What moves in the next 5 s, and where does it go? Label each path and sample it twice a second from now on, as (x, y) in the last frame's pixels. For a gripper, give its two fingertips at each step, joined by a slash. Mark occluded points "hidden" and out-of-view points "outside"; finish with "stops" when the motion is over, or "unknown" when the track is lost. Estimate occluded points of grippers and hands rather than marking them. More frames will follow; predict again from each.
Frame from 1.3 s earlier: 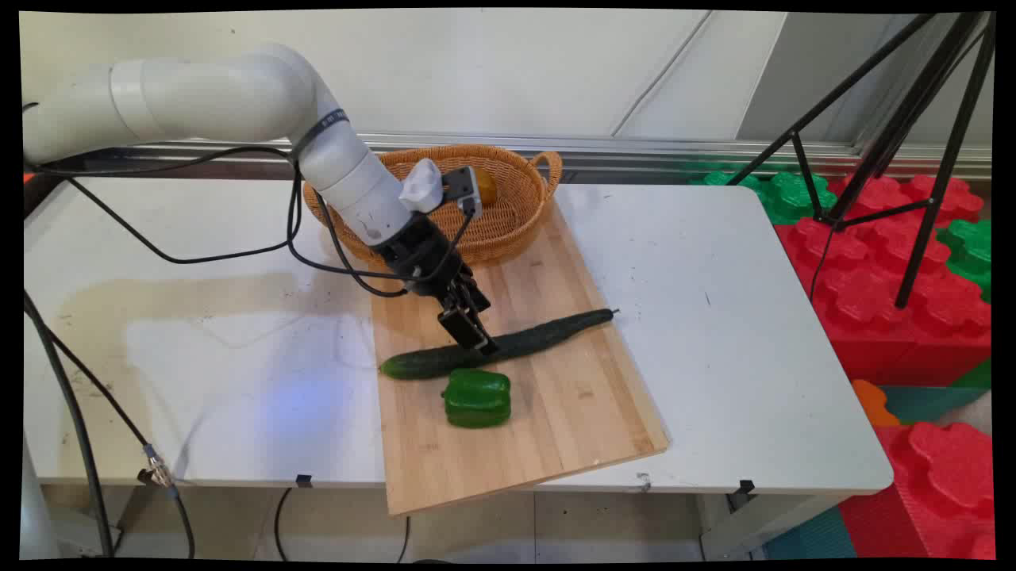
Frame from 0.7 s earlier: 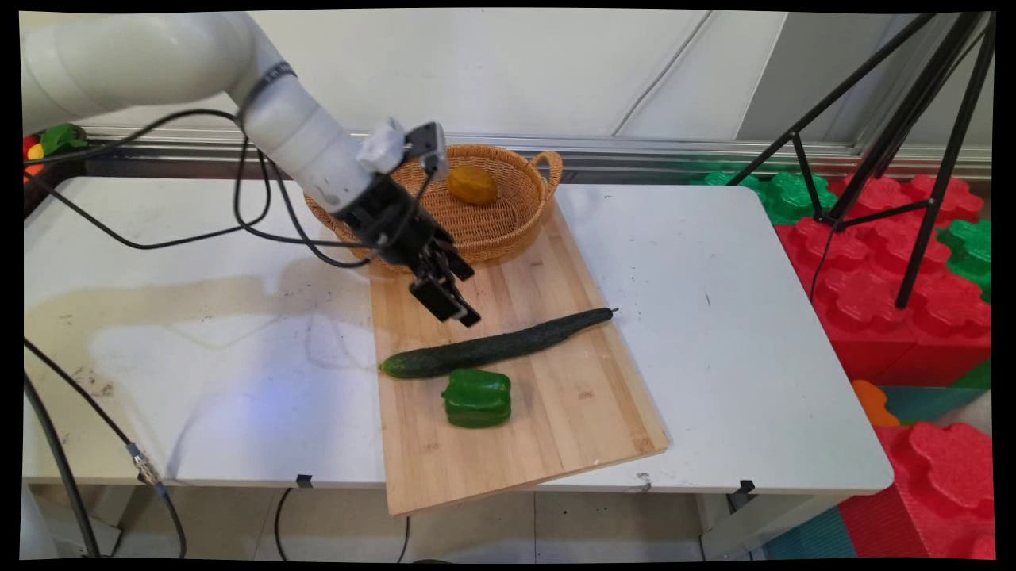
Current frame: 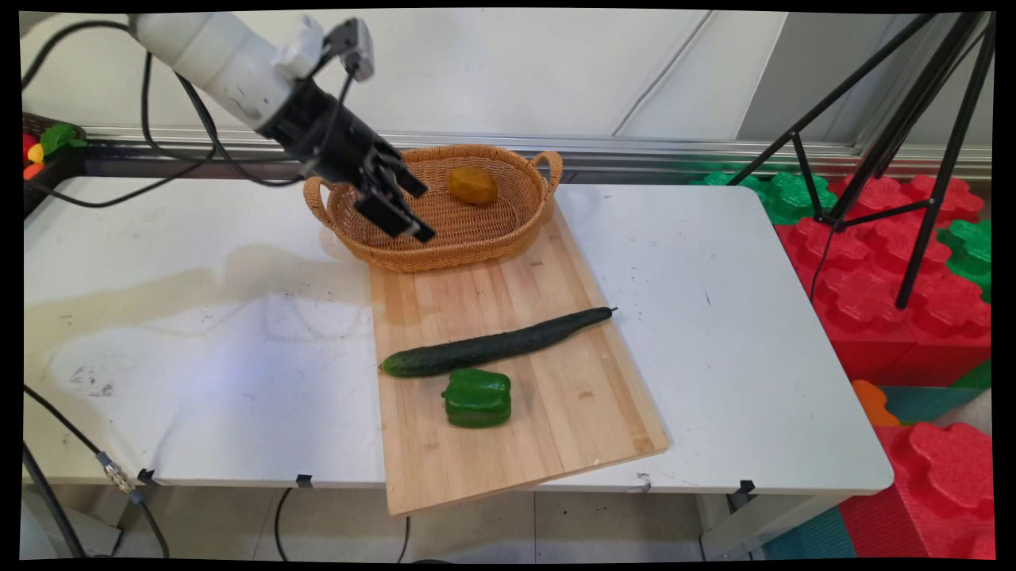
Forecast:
yellow-brown potato: (472, 186) (472, 186) (472, 186) (472, 186) (472, 186) (472, 186) (473, 186) (471, 181) (466, 173) (452, 154) (438, 151)
black two-finger gripper: (429, 238)/(422, 192) (415, 194)/(406, 150) (428, 185)/(419, 144) (444, 185)/(437, 145) (453, 193)/(453, 151) (459, 200)/(466, 158) (462, 203)/(473, 162) (462, 198)/(468, 160) (458, 189)/(459, 154) (444, 172)/(440, 136) (429, 171)/(423, 133)

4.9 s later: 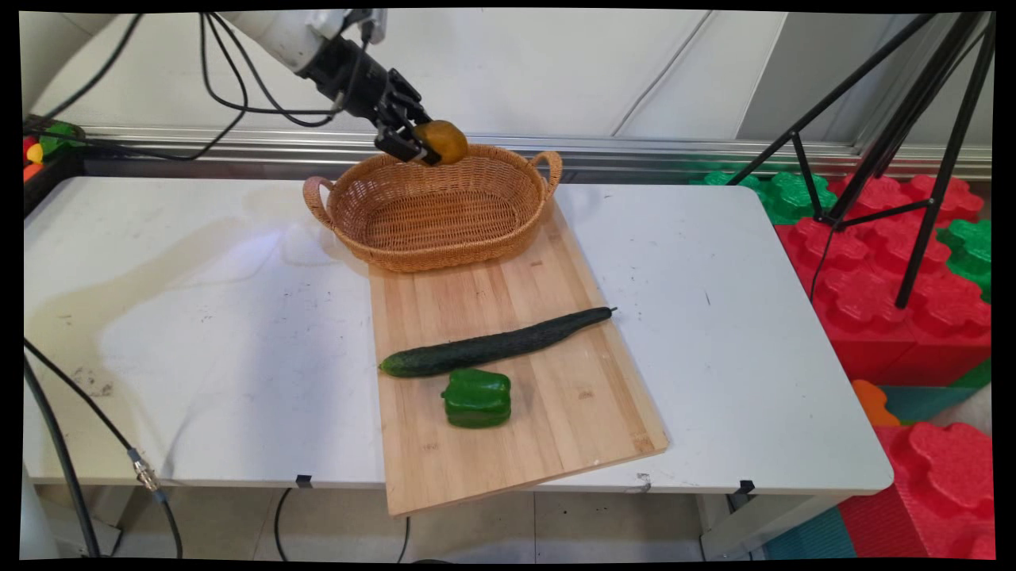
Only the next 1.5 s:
yellow-brown potato: (441, 141) (427, 179) (422, 226) (426, 269)
black two-finger gripper: (433, 160)/(427, 124) (417, 199)/(411, 159) (411, 246)/(404, 204) (417, 289)/(410, 247)

